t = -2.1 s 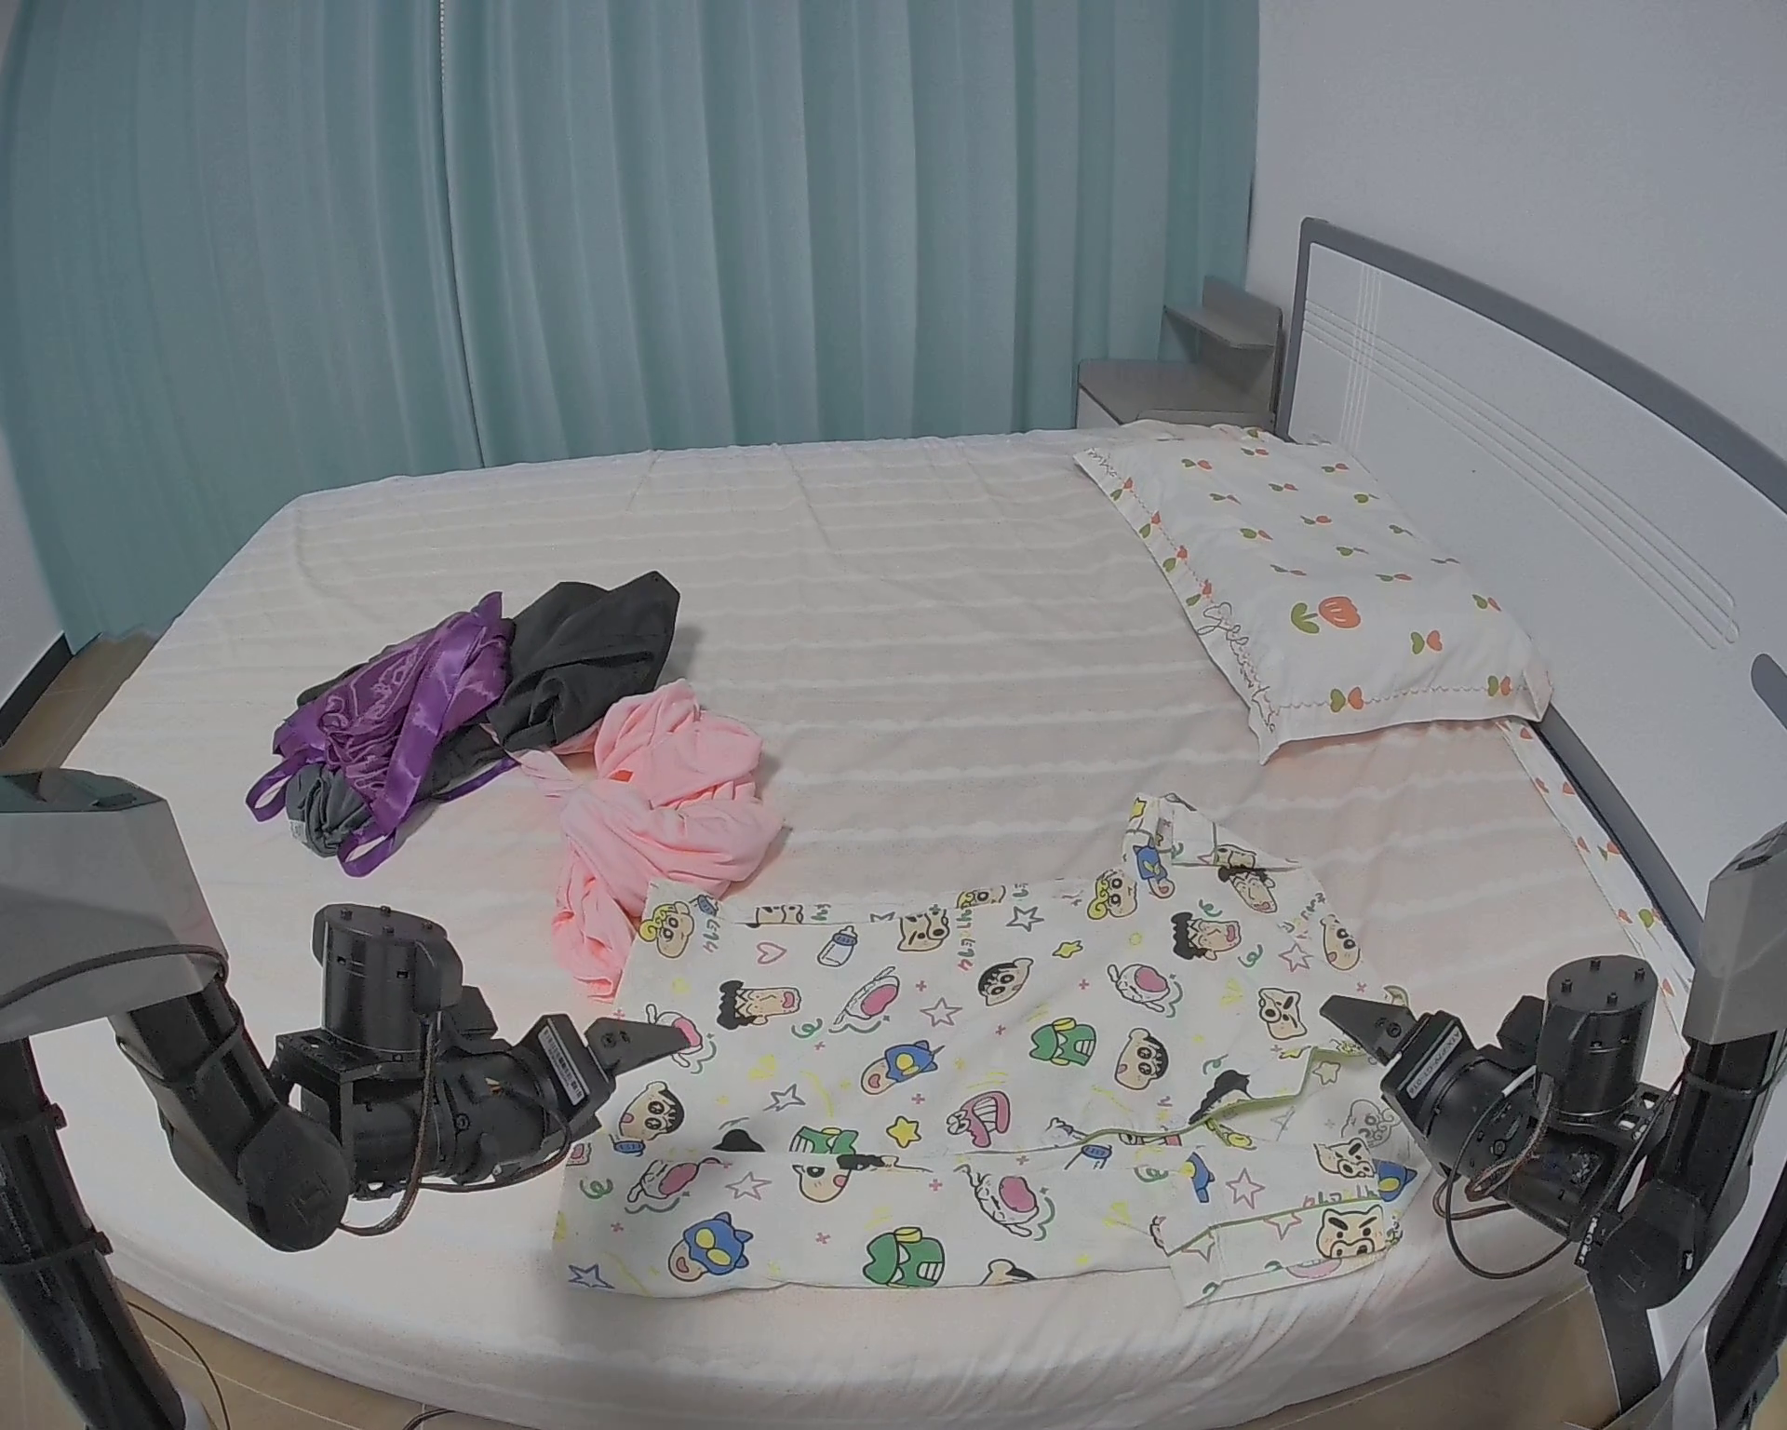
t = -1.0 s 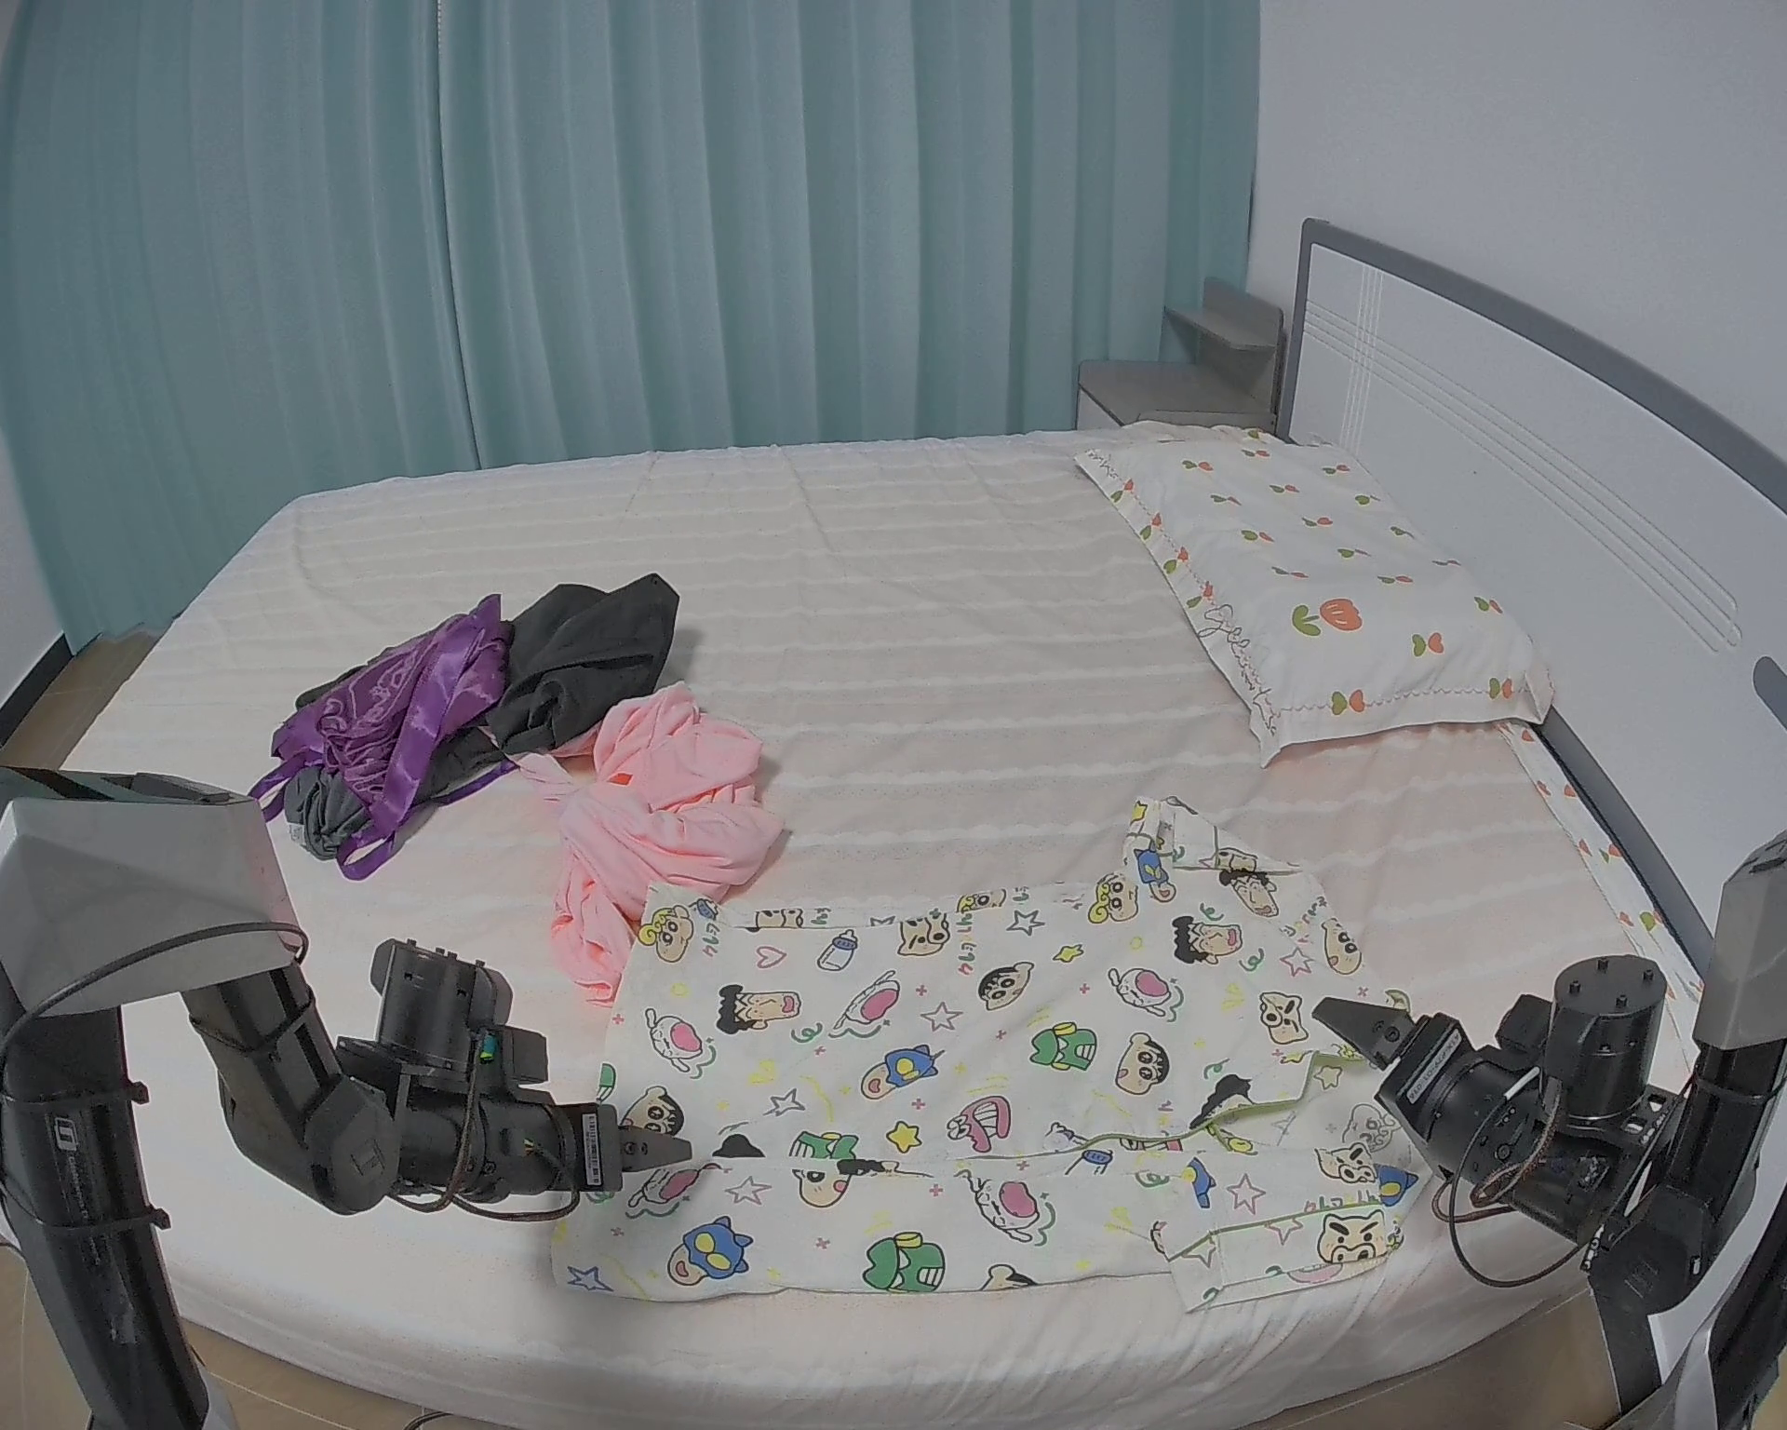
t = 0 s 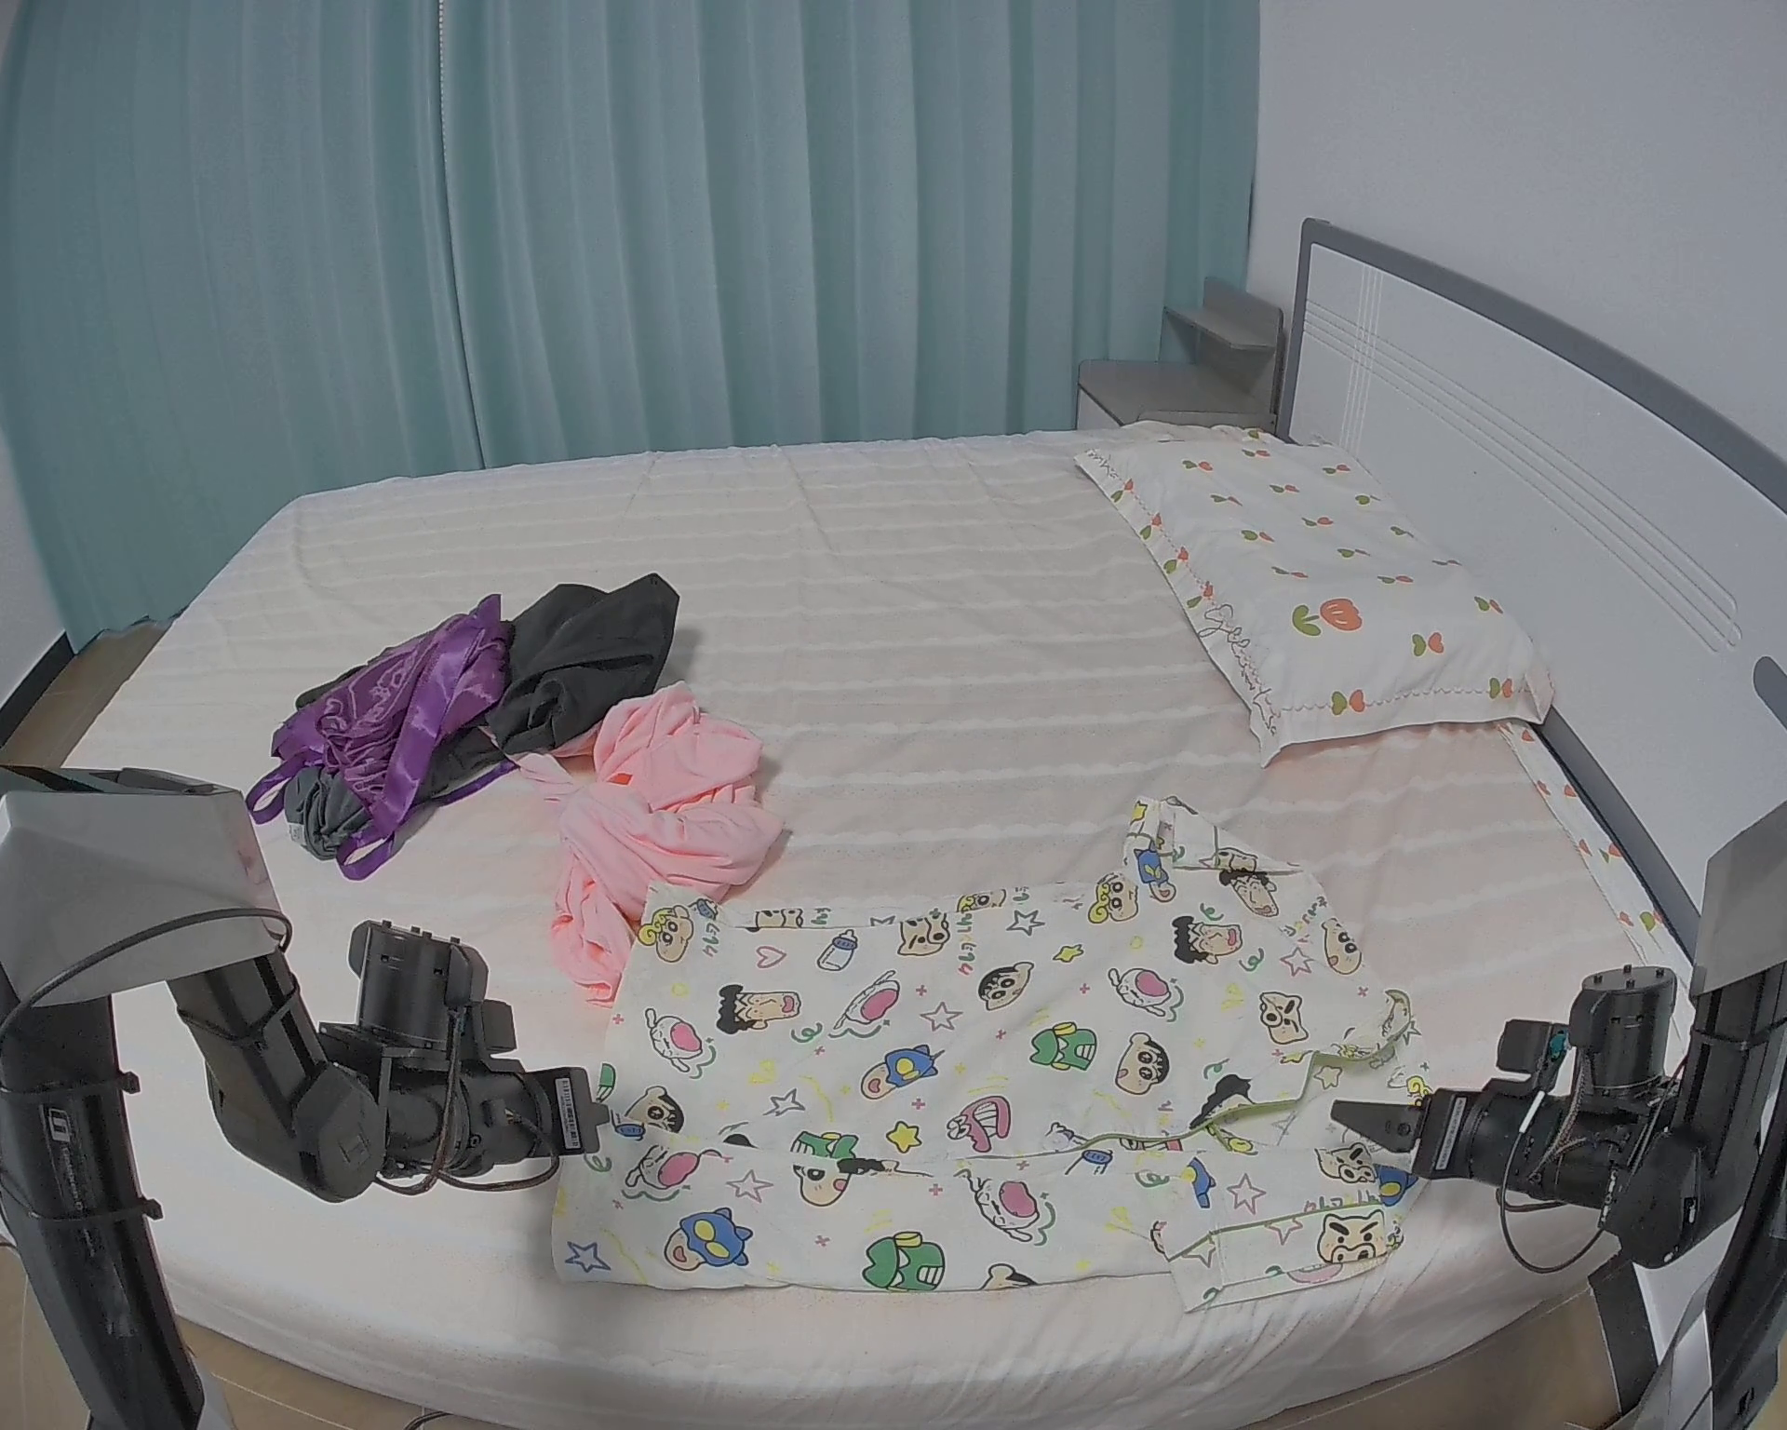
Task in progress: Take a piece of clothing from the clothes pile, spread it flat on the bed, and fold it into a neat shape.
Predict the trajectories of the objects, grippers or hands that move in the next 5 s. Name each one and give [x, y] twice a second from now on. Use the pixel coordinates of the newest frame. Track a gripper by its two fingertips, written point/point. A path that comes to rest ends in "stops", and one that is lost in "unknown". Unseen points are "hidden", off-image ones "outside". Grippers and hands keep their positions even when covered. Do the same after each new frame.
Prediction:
white cartoon-print shirt: [1002, 1072] [1002, 1071] [1002, 1070] [1003, 1069] [1005, 1063] [1005, 1059] [1005, 1061] [1005, 1061] [1009, 1081] [1012, 1100] [1013, 1108]
robot's left gripper: [598, 1113]/[604, 1112] [599, 1117]/[604, 1116] [600, 1115]/[605, 1114] [606, 1108]/[611, 1108] [608, 1080]/[614, 1079] [618, 1070]/[624, 1069] [561, 1081]/[667, 1054] [548, 1079]/[636, 1010] [552, 1067]/[635, 993] [572, 1014]/[668, 962] [610, 1000]/[713, 970]
robot's right gripper: [1333, 1118]/[1417, 1119] [1288, 1165]/[1365, 1155] [1326, 1154]/[1329, 1154] [1342, 1097]/[1346, 1097] [1332, 1064]/[1336, 1064] [1329, 1074]/[1333, 1073] [1305, 1071]/[1379, 1072] [1354, 1009]/[1414, 1039] [1353, 1010]/[1413, 1039] [1342, 1017]/[1402, 1044] [1336, 1028]/[1398, 1054]

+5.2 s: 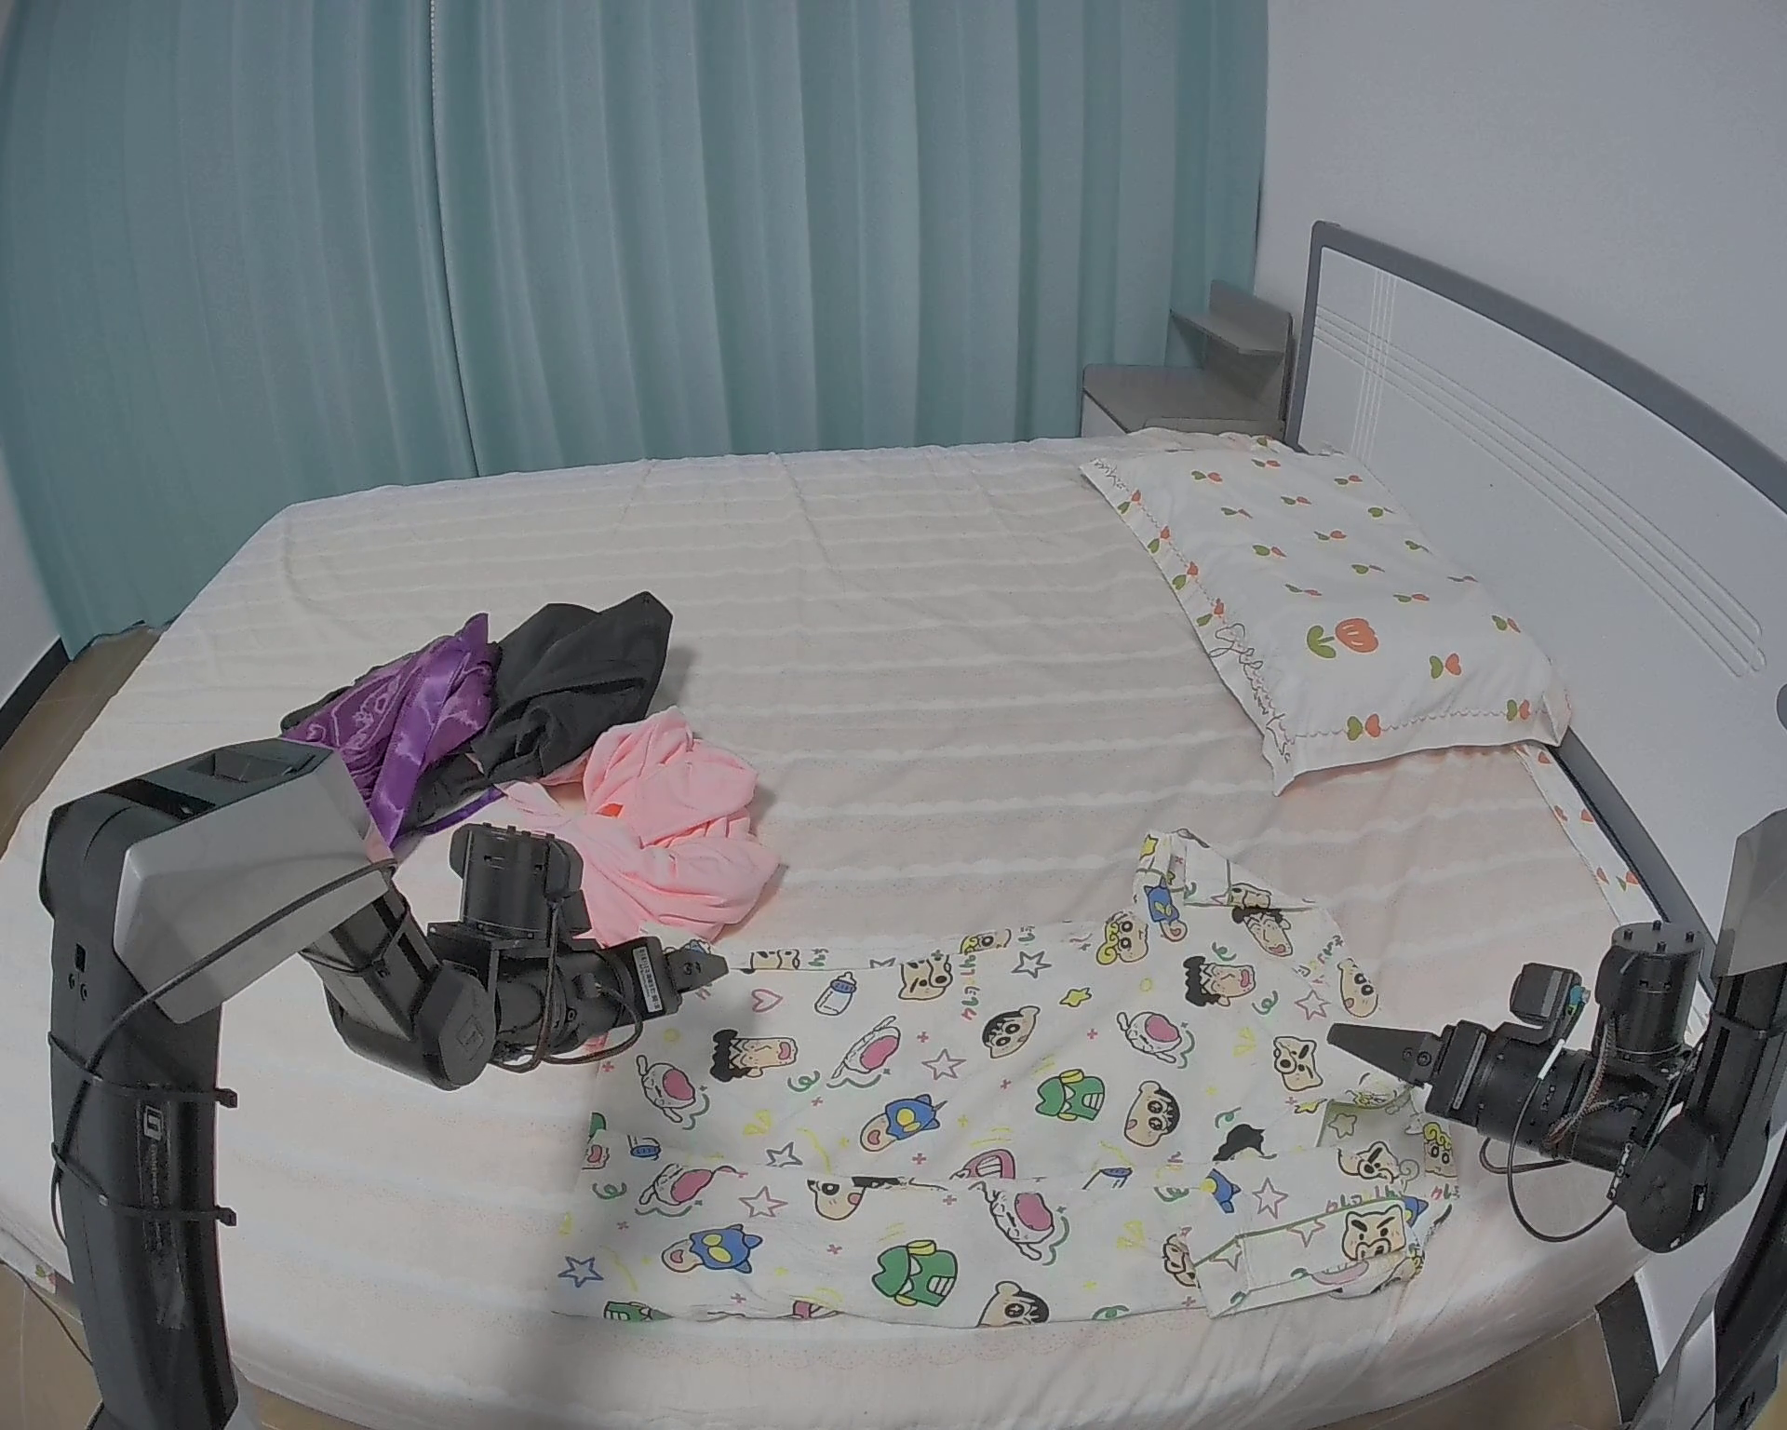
robot's left gripper: [619, 996]/[718, 967] [653, 976]/[658, 974] [619, 958]/[625, 956] [614, 956]/[619, 954] [620, 960]/[626, 957] [614, 958]/[619, 956] [613, 960]/[619, 958] [612, 958]/[618, 956] [614, 958]/[619, 955] [612, 955]/[617, 953] [594, 921]/[599, 918]
robot's right gripper: [1335, 1032]/[1397, 1058] [1319, 1047]/[1383, 1072] [1299, 950]/[1368, 980] [1226, 868]/[1295, 908] [1158, 875]/[1233, 919] [1137, 870]/[1214, 915] [1238, 775]/[1308, 830] [1270, 868]/[1343, 905] [1230, 899]/[1293, 925] [1267, 909]/[1270, 910] [1300, 897]/[1303, 899]

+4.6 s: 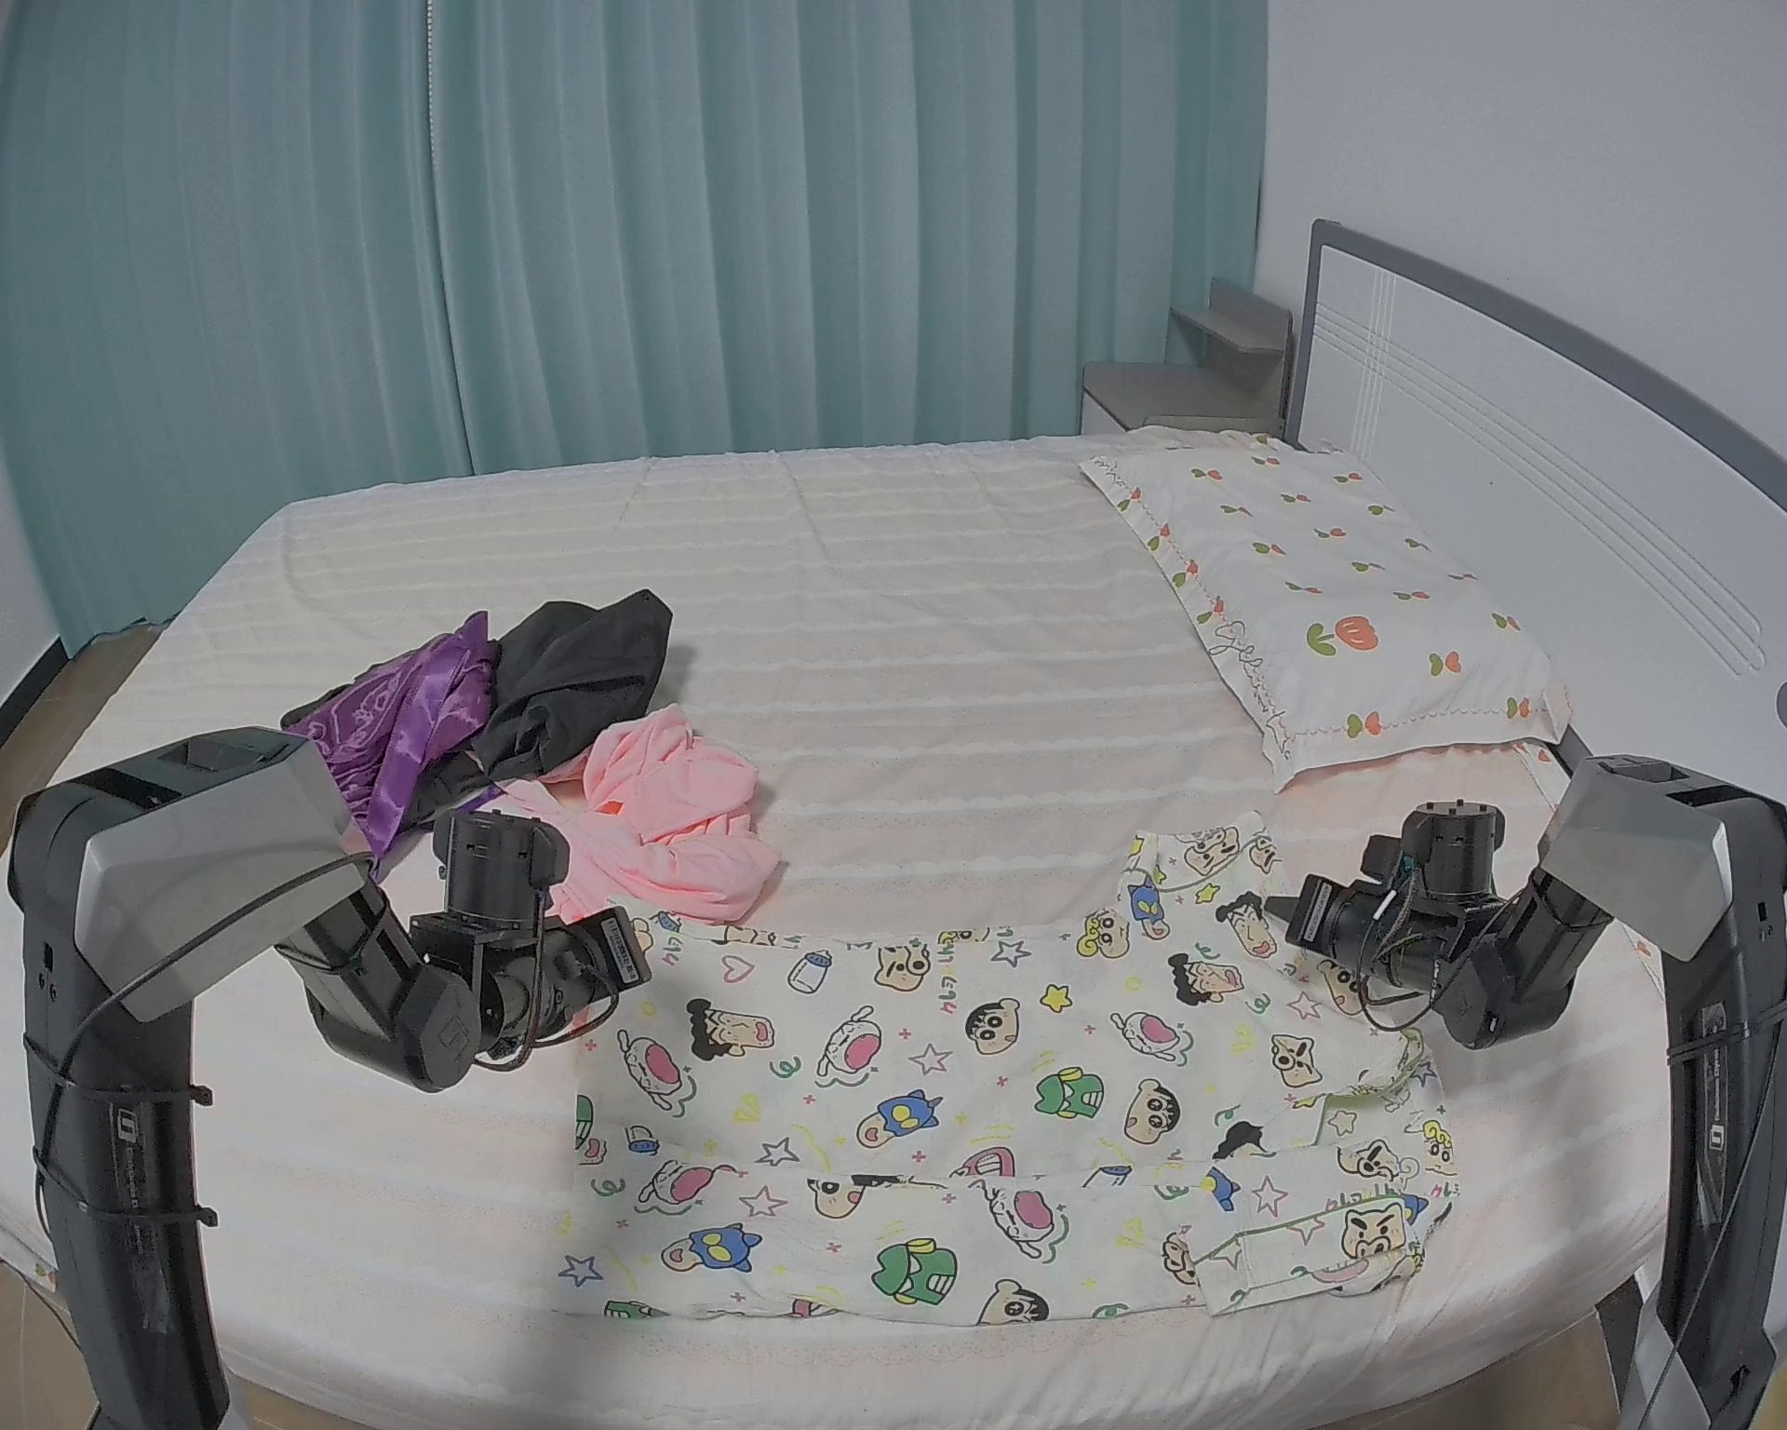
white cartoon-print shirt: [1011, 1106] [1002, 1103] [997, 1100] [997, 1100] [996, 1099] [991, 1095] [989, 1093] [990, 1093] [993, 1098] [987, 1110] [977, 1139]
robot's left gripper: [606, 950]/[612, 948] [594, 916]/[600, 913] [600, 900]/[606, 898] [601, 896]/[607, 894] [600, 897]/[605, 895] [600, 871]/[606, 869] [599, 868]/[605, 866] [599, 875]/[605, 872] [597, 881]/[604, 879] [595, 876]/[601, 874] [575, 922]/[582, 920]
robot's right gripper: [1275, 898]/[1278, 899] [1302, 894]/[1305, 895] [1295, 905]/[1305, 910] [1229, 908]/[1296, 936] [1264, 916]/[1268, 918] [1310, 903]/[1313, 905] [1267, 900]/[1314, 923] [1212, 926]/[1268, 954] [1276, 933]/[1279, 934] [1307, 958]/[1310, 959] [1337, 1022]/[1339, 1022]

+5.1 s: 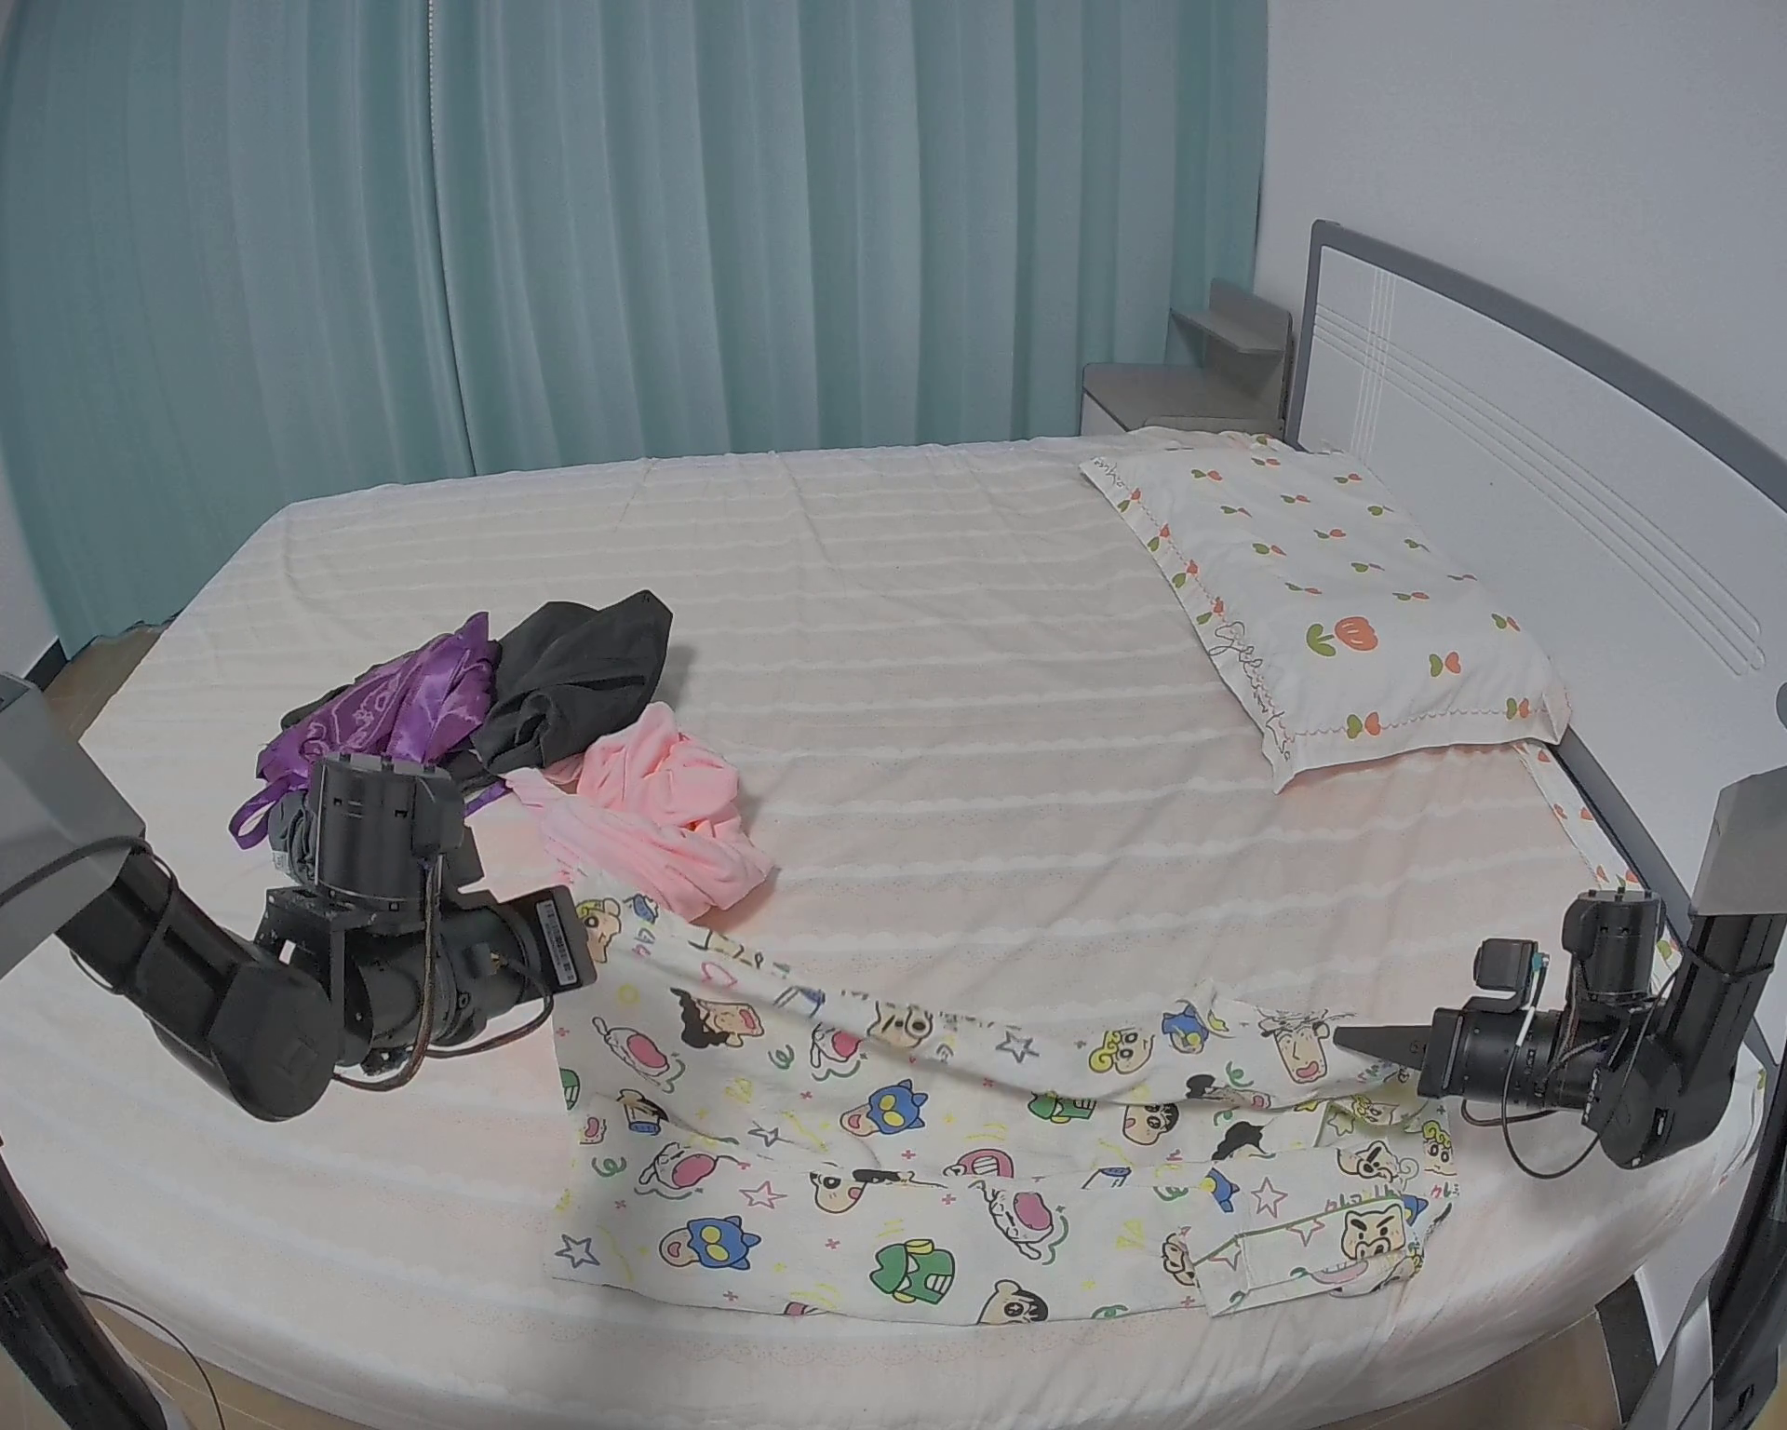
white cartoon-print shirt: [974, 1145] [997, 1173] stops
pink garment: [634, 843] [631, 863] [630, 875] [628, 885] [628, 885] [628, 885] [628, 885] [628, 885] [621, 875] [612, 862] [603, 849]
robot's left gripper: [575, 950]/[581, 948] [568, 1049]/[574, 1048] [519, 1124]/[631, 1107] [485, 1114]/[572, 1045] [443, 1053]/[485, 945] [466, 1075]/[517, 976] [577, 1098]/[674, 1057] [499, 1043]/[596, 994] [533, 1012]/[626, 969] [562, 962]/[571, 957] [506, 834]/[514, 828]
robot's right gripper: [1340, 1038]/[1342, 1038] [1352, 1107]/[1355, 1106] [1348, 1159]/[1399, 1150] [1409, 1075]/[1460, 1074] [1305, 1024]/[1371, 1059] [1338, 1021]/[1402, 1078] [1387, 975]/[1424, 1053] stops

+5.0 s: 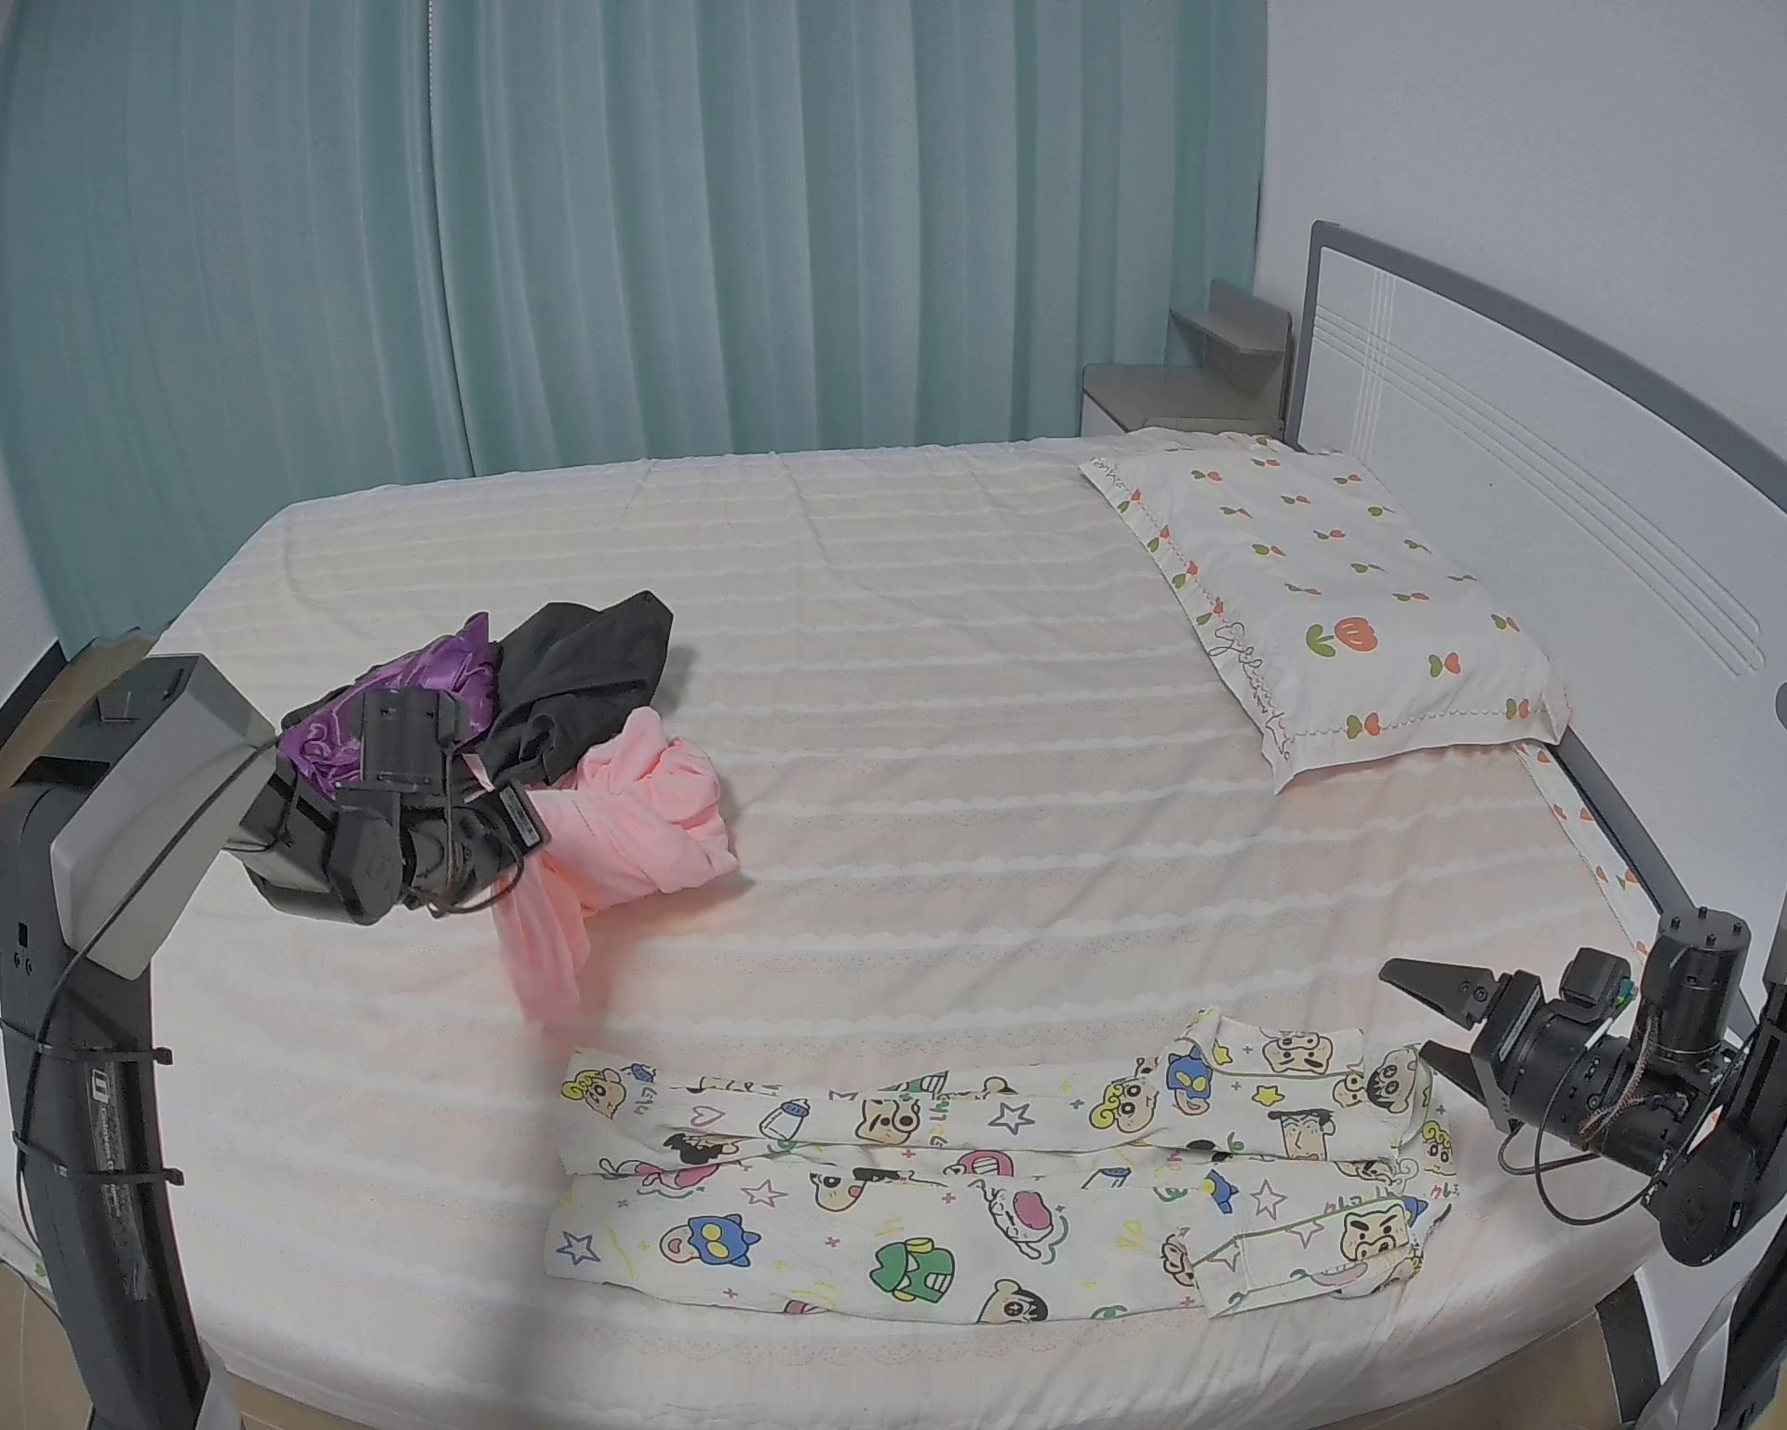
pink garment: [603, 849] [573, 847] stops
robot's left gripper: [506, 834]/[514, 828] [414, 824]/[489, 752] [440, 968]/[529, 910] [521, 1044]/[622, 995] [571, 1080]/[674, 1038] [609, 1050]/[612, 1048] [596, 1015]/[600, 1013] [594, 1032]/[598, 1030] [538, 1090]/[541, 1091] [534, 1155]/[537, 1156] [495, 1185]/[589, 1214]

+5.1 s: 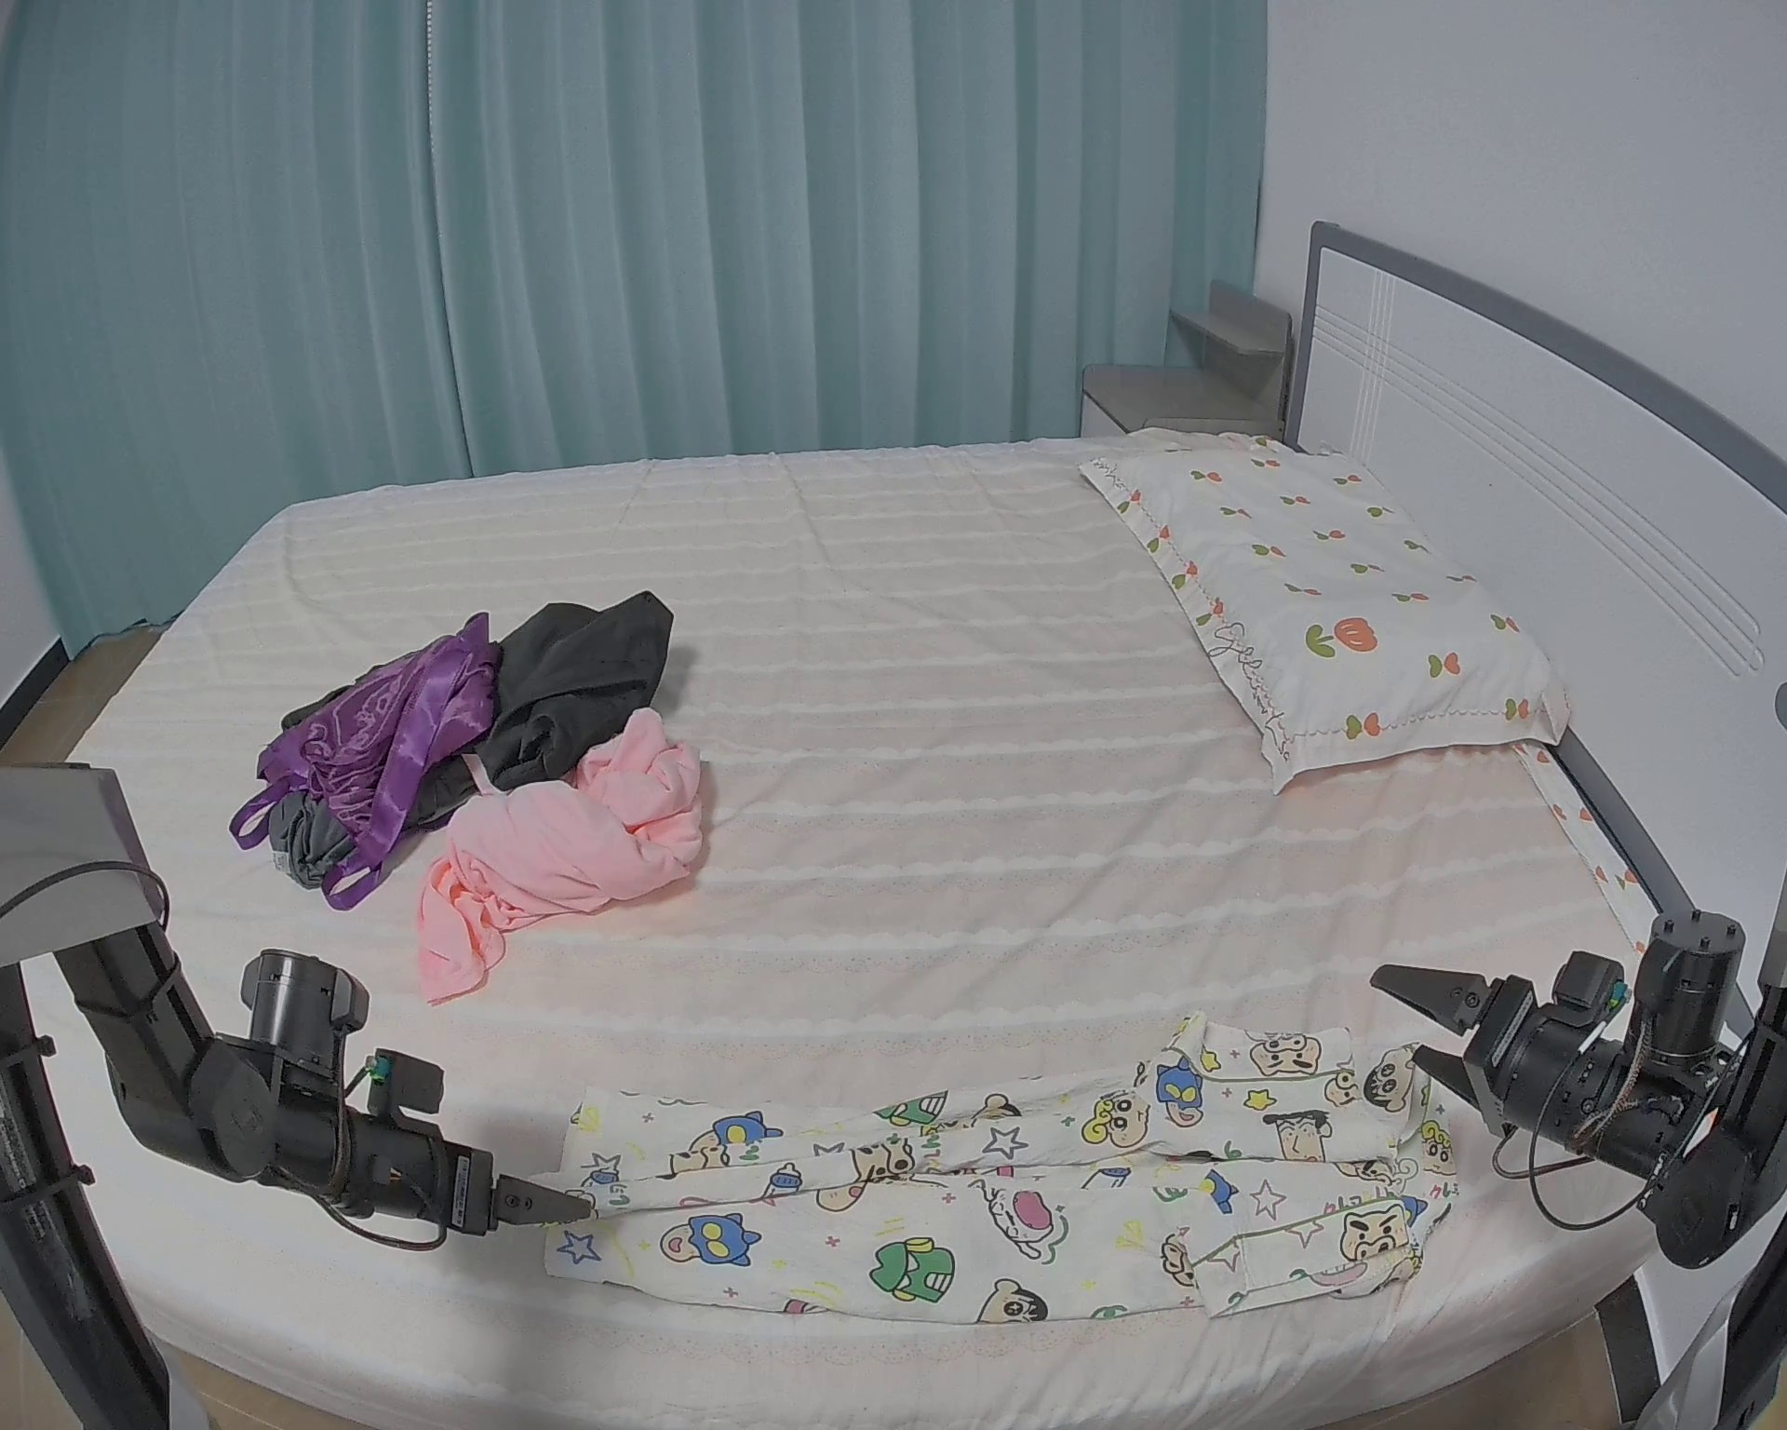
white cartoon-print shirt: [1014, 1187] [1014, 1187] [1014, 1187] [969, 1178] [924, 1168] [880, 1159] [733, 1136] [671, 1128] [763, 1142] [817, 1156] [824, 1167]
robot's left gripper: [489, 1183]/[583, 1204] [525, 1150]/[638, 1145] [566, 1178]/[685, 1187] [620, 1182]/[627, 1183] [566, 1111]/[574, 1111] [402, 1059]/[409, 1058] [216, 973]/[221, 970] [329, 938]/[337, 935] [685, 948]/[696, 945] [838, 991]/[892, 978] [762, 1074]/[926, 1034]

